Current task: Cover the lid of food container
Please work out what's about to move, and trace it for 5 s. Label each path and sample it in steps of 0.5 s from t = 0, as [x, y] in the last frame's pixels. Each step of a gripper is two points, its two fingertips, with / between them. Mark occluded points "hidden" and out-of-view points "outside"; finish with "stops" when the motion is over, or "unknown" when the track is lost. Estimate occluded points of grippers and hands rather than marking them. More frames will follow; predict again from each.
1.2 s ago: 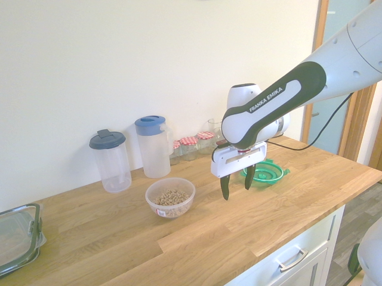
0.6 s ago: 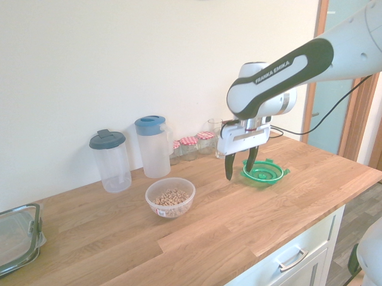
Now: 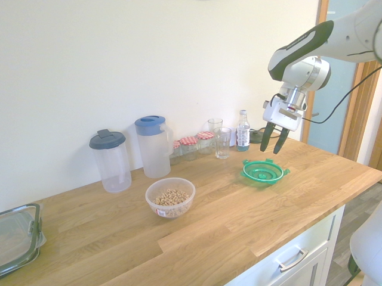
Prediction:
green plastic lid: [264, 172] [264, 172] [264, 172] [264, 172] [263, 172] [262, 172] [261, 172] [260, 173] [260, 161] [261, 148] [252, 141]
robot gripper: [262, 151]/[275, 154] [273, 155]/[286, 159] [270, 159]/[283, 165] [265, 164]/[279, 169] [263, 165]/[277, 170] [263, 167]/[276, 171] [265, 171]/[273, 172] [267, 175]/[271, 174] [268, 163]/[271, 161] [270, 147]/[272, 146] [260, 136]/[263, 134]

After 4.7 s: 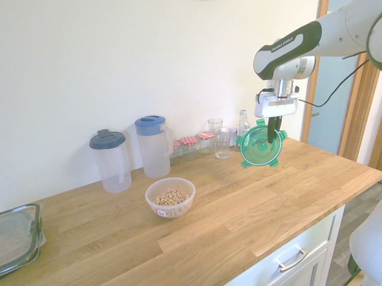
green plastic lid: [261, 145] [247, 139] [233, 137] [218, 135] [197, 155] [183, 170] [178, 174] [175, 178] [172, 183] [169, 189] [167, 192]
robot gripper: [270, 143]/[273, 141] [255, 132]/[258, 130] [234, 132]/[235, 129] [212, 132]/[212, 129] [190, 153]/[191, 150] [176, 169]/[176, 165] [170, 173]/[171, 169] [166, 180]/[168, 171] [162, 189]/[166, 173] [151, 201]/[161, 175] [135, 205]/[150, 178]

